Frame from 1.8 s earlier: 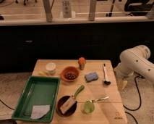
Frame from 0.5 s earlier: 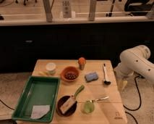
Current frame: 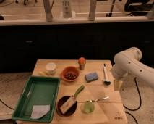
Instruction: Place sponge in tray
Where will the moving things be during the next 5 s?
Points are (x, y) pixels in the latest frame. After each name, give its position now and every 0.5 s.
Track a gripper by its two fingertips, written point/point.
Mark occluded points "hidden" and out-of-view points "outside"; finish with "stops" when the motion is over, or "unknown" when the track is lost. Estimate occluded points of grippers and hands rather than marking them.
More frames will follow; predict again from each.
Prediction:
robot's right gripper: (116, 90)/(111, 73) (114, 90)/(109, 73) (111, 89)/(105, 74) (108, 89)/(103, 74) (106, 88)/(100, 74) (104, 86)/(98, 73) (102, 86)/(96, 72) (100, 85)/(94, 72) (99, 85)/(92, 73) stops

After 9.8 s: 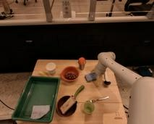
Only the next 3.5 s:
robot's right gripper: (98, 85)/(92, 74) (98, 85)/(92, 74) (98, 85)/(92, 74) (98, 85)/(92, 74) (98, 85)/(91, 74) (94, 82)/(91, 77) (92, 79)/(92, 79) (94, 78)/(93, 78)

